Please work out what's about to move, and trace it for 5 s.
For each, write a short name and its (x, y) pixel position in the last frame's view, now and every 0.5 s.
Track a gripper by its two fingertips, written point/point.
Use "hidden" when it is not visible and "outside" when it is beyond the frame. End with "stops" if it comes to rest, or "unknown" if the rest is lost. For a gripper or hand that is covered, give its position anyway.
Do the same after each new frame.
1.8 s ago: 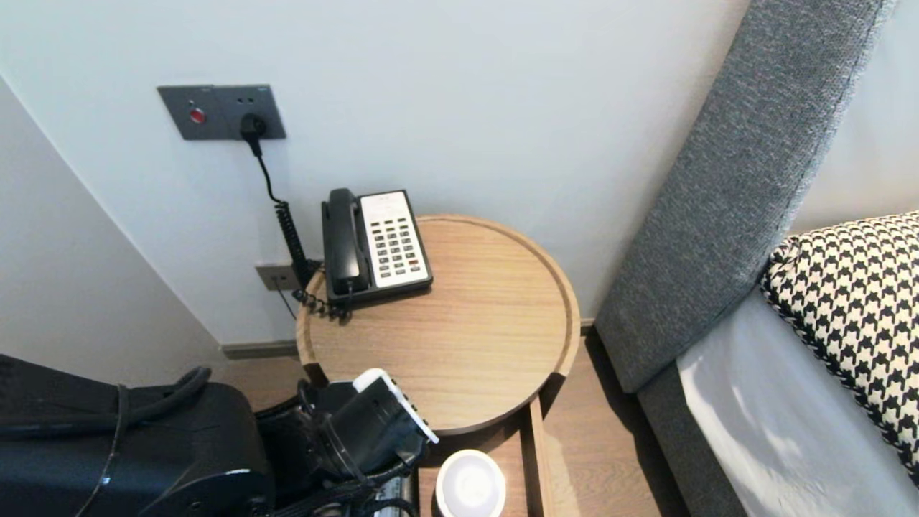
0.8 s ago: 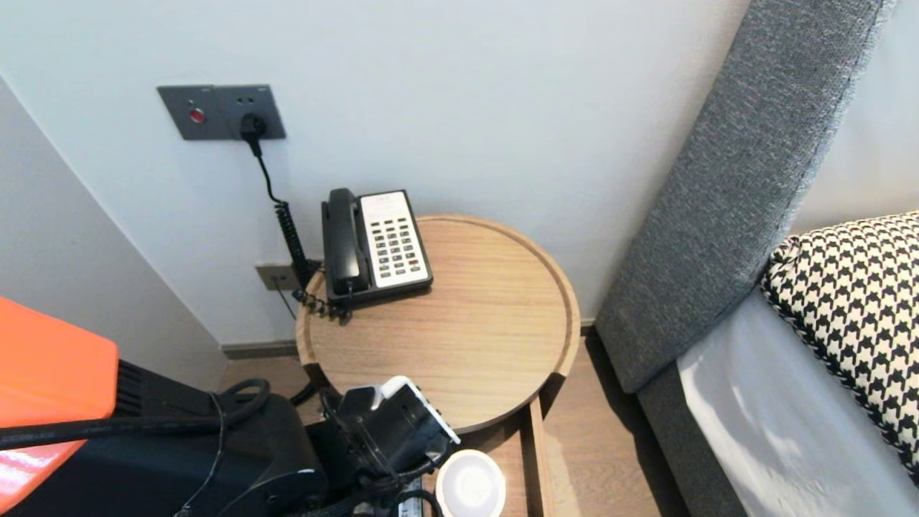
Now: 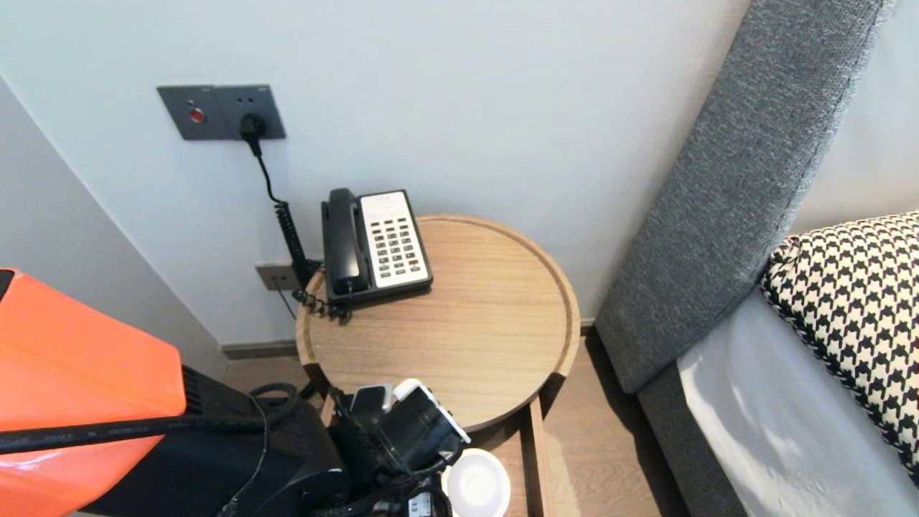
robot's left gripper: (358, 498)/(436, 489) (359, 501)/(439, 493) (360, 503)/(441, 497) (359, 505)/(440, 500) (357, 508)/(437, 505) (376, 506)/(414, 504) (372, 498)/(410, 496) (372, 491)/(410, 489) (365, 483)/(404, 481) (369, 469)/(407, 466) (372, 467)/(411, 462)

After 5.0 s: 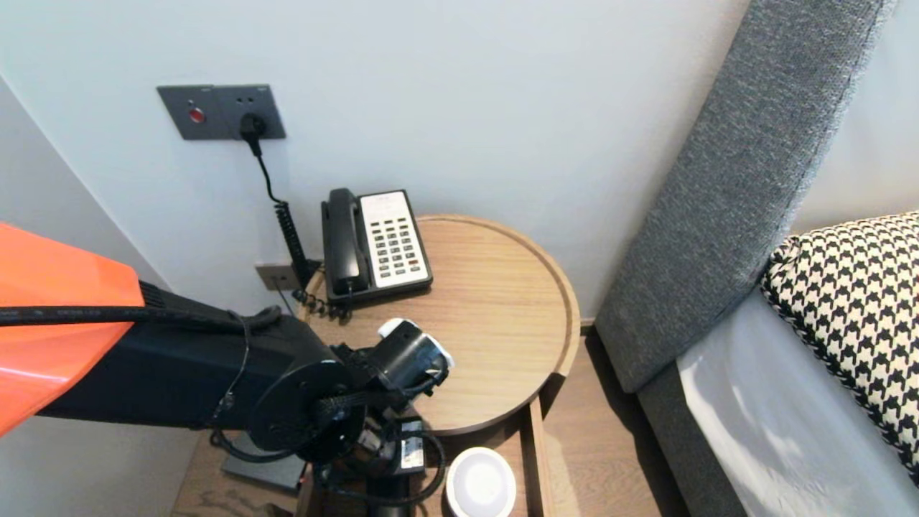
black remote control: (385, 501) (385, 496) (385, 493) (385, 496) (379, 506) (373, 513) (366, 514) (345, 506) (323, 498) (333, 428) (365, 387)
robot's left gripper: (372, 467)/(411, 462) (369, 473)/(409, 467) (371, 478)/(412, 471) (370, 494)/(412, 487) outside outside outside outside outside (316, 417)/(363, 406) (352, 379)/(395, 374)

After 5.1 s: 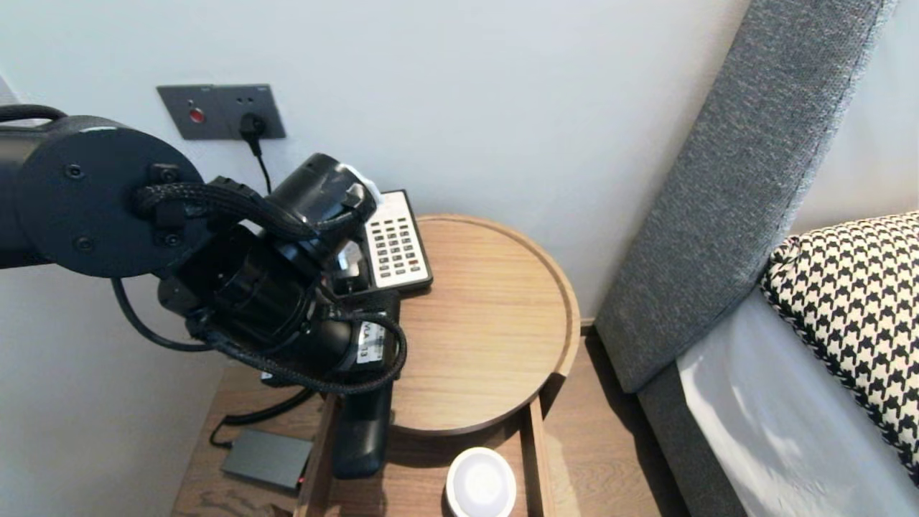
black remote control: (369, 382) (382, 389) (385, 383) (389, 378) stops
robot's left gripper: (354, 379)/(396, 374) (368, 386)/(408, 382) (370, 379)/(408, 377) (374, 375)/(411, 373) (374, 372)/(411, 371) (372, 369)/(409, 369) (372, 372)/(408, 373) (370, 370)/(411, 370) (359, 362)/(424, 361) (336, 350)/(417, 347) (322, 418)/(348, 418)

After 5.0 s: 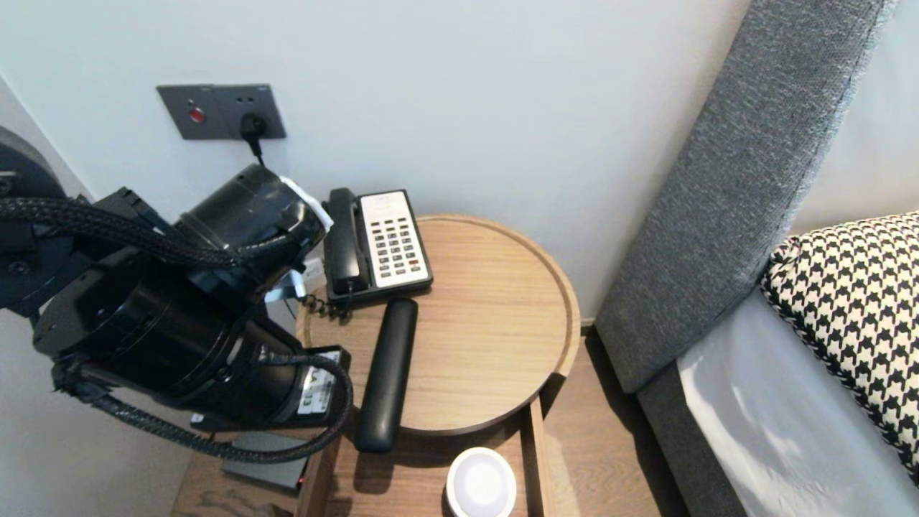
robot's left gripper: (322, 418)/(348, 418) outside outside outside outside outside outside outside (425, 511)/outside (422, 485)/(514, 494) (428, 482)/(519, 492)

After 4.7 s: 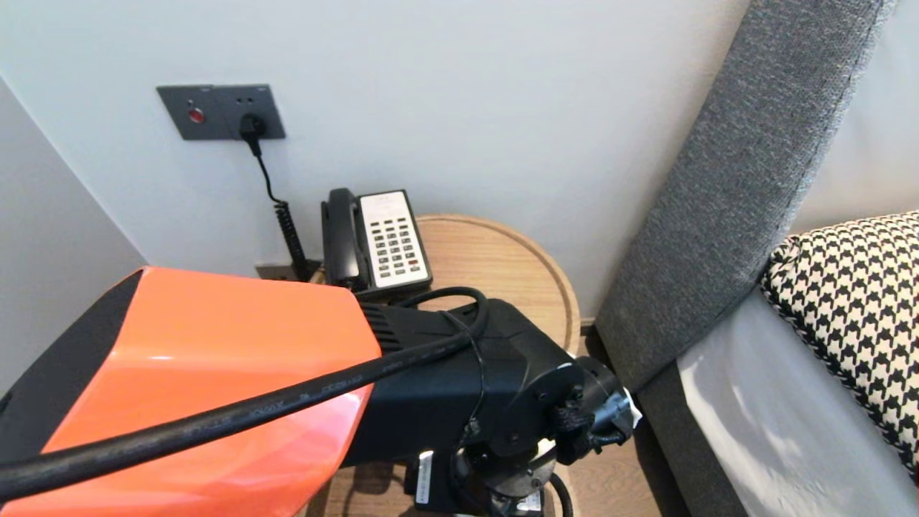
robot's left gripper: (423, 486)/(513, 495) (430, 482)/(521, 491) (434, 480)/(522, 488) (433, 479)/(519, 487) (433, 483)/(518, 492) (441, 485)/(509, 491) (442, 485)/(506, 491) (434, 495)/(501, 501) (427, 504)/(496, 511) outside outside

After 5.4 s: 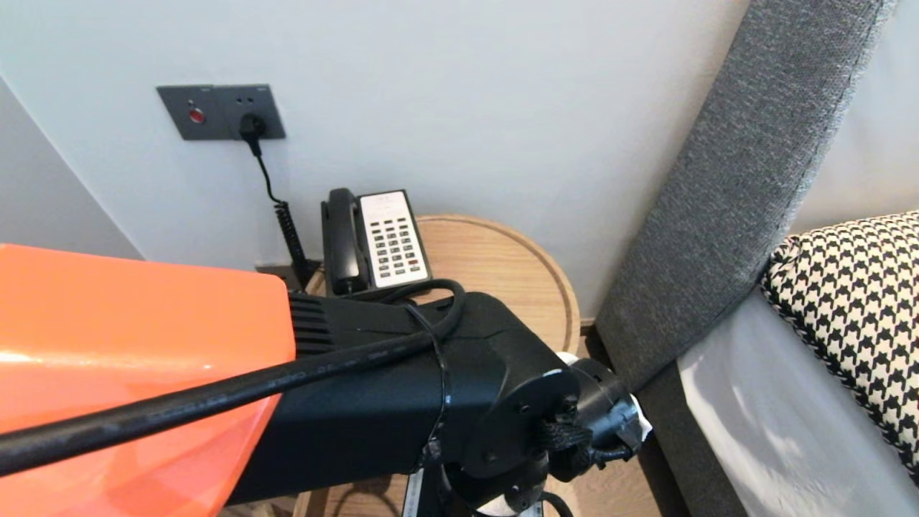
white round container: hidden (470, 473) (457, 407) (448, 379) (442, 378) (441, 379) (441, 376) (446, 368) stops
robot's left gripper: (430, 505)/outside (436, 448)/(513, 458) (425, 395)/(495, 398) (421, 374)/(488, 374) (413, 377)/(478, 381) (409, 375)/(473, 379) (411, 372)/(476, 377) (413, 367)/(483, 371) (410, 357)/(489, 361) (390, 325)/(477, 327) (337, 316)/(354, 316)

